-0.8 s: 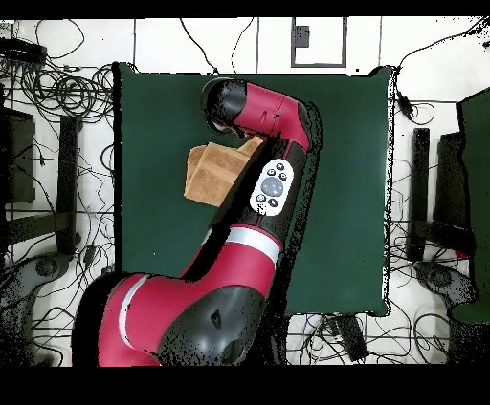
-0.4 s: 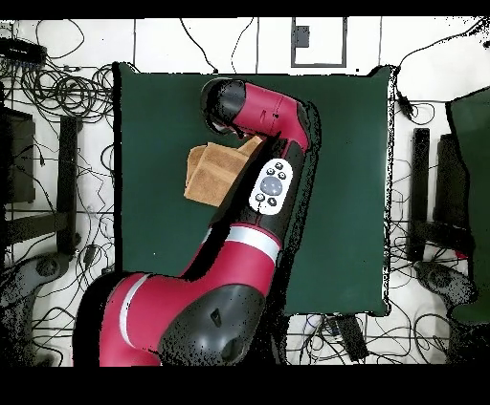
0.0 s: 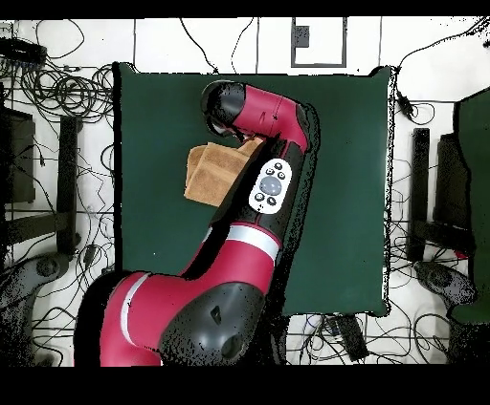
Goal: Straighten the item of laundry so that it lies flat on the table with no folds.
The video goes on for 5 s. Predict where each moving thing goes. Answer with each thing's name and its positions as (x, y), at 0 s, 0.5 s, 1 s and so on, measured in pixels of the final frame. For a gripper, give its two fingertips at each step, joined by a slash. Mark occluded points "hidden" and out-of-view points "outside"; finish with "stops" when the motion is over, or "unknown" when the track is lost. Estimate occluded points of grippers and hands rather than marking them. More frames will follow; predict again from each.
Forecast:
gripper: (246, 121)/(253, 134) (246, 126)/(253, 139) (246, 128)/(253, 141) (246, 130)/(253, 143) (247, 132)/(254, 144) (247, 132)/(254, 144) (248, 132)/(255, 145) (248, 133)/(255, 145) (252, 140)/(252, 140) (252, 141)/(252, 141) (250, 137)/(254, 145)

